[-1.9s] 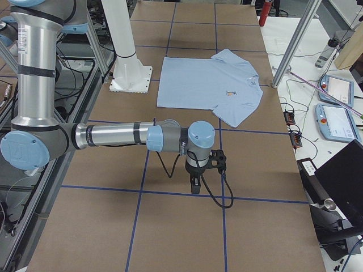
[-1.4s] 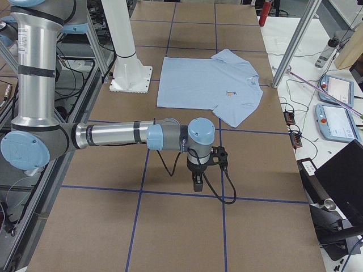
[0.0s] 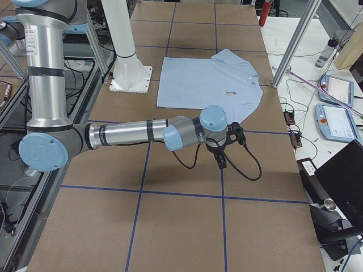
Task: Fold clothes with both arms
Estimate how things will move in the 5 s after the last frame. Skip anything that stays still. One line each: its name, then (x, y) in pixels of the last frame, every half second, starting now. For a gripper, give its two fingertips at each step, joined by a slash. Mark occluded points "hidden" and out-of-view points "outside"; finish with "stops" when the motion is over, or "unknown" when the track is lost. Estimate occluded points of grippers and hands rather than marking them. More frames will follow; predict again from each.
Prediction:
robot's right gripper: (217, 140)/(224, 158) (235, 117)/(239, 131) (240, 116)/(243, 127) (236, 116)/(238, 125) (235, 121)/(237, 128) (235, 122)/(236, 129) (234, 124)/(235, 129) (236, 121)/(236, 121) (235, 106)/(235, 107) (233, 97)/(233, 97) (234, 95)/(234, 95)

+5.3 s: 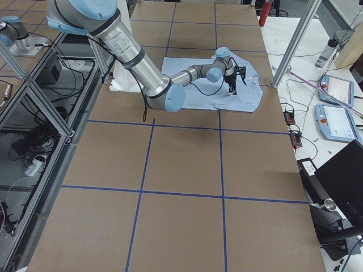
robot's left gripper: outside outside (224, 1)/(220, 6) (224, 19)/(223, 23) (226, 37)/(227, 40) (227, 47)/(228, 49) (226, 49)/(227, 52) (226, 51)/(226, 53) (228, 52)/(228, 52) (228, 61)/(228, 61) (228, 66)/(228, 66)
robot's right gripper: (235, 94)/(235, 94) (235, 89)/(235, 92) (238, 80)/(238, 89) (245, 86)/(248, 97) (247, 94)/(251, 105) (247, 95)/(251, 107) stops

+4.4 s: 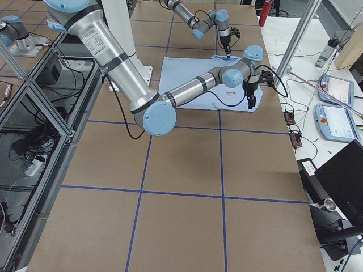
robot's left gripper: (228, 58)/(228, 58) (228, 65)/(228, 66) (228, 66)/(228, 67) (224, 59)/(226, 64) (206, 52)/(207, 56) (183, 47)/(184, 50) (169, 54)/(170, 57) (167, 57)/(168, 60) (166, 58)/(167, 61) stops
robot's right gripper: (246, 96)/(250, 108) (245, 97)/(249, 109) (244, 97)/(248, 108) (232, 92)/(235, 103) (200, 85)/(199, 97) (174, 84)/(171, 96) (167, 87)/(163, 100) stops

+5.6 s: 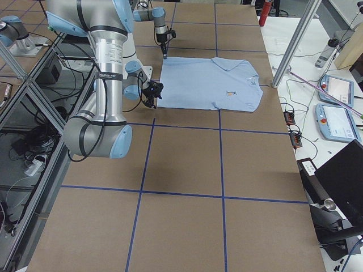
light blue T-shirt: (209, 84) (209, 84) (209, 84) (209, 84) (203, 81) (197, 78) (201, 78) (206, 78) (207, 79) stops
robot's left gripper: (165, 60)/(165, 60) (165, 60)/(165, 60) (165, 60)/(165, 60) (165, 60)/(165, 60) (159, 49)/(159, 49) (154, 31)/(154, 31) (183, 35)/(183, 35) (204, 39)/(204, 40) (215, 48)/(215, 48) (219, 54)/(219, 54) (219, 54)/(219, 54)
robot's right gripper: (161, 99)/(156, 108) (160, 102)/(155, 110) (159, 103)/(156, 108) (159, 104)/(158, 105) (157, 94)/(157, 94) (158, 75)/(158, 75) (184, 71)/(184, 71) (209, 80)/(209, 80) (221, 92)/(221, 92) (227, 95)/(227, 95) (229, 96)/(229, 97)

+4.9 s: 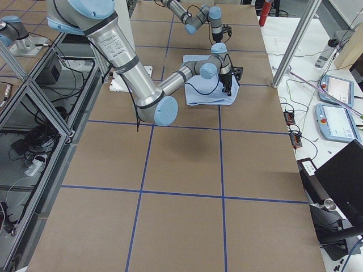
robot's left gripper: (219, 54)/(219, 54) (220, 54)/(220, 54) (221, 51)/(221, 54) (215, 44)/(215, 50) (194, 46)/(194, 51) (187, 54)/(187, 56) (185, 56)/(185, 58) stops

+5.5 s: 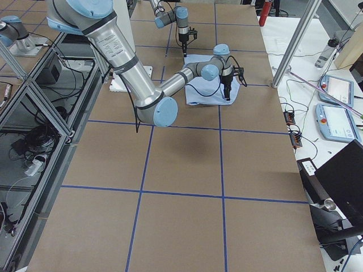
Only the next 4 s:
light blue T-shirt: (210, 80) (210, 78) (215, 72) (221, 65) stops
robot's left gripper: (185, 57)/(185, 58) (191, 53)/(191, 53) (214, 45)/(214, 45) (237, 43)/(237, 43) (242, 40)/(242, 43) (240, 32)/(237, 39) stops
robot's right gripper: (230, 91)/(228, 100) (230, 90)/(228, 100) (230, 90)/(228, 99) (229, 88)/(228, 97) (226, 82)/(224, 92) (222, 73)/(219, 83) (216, 76)/(214, 82) (212, 78)/(210, 84) (210, 80)/(209, 84)

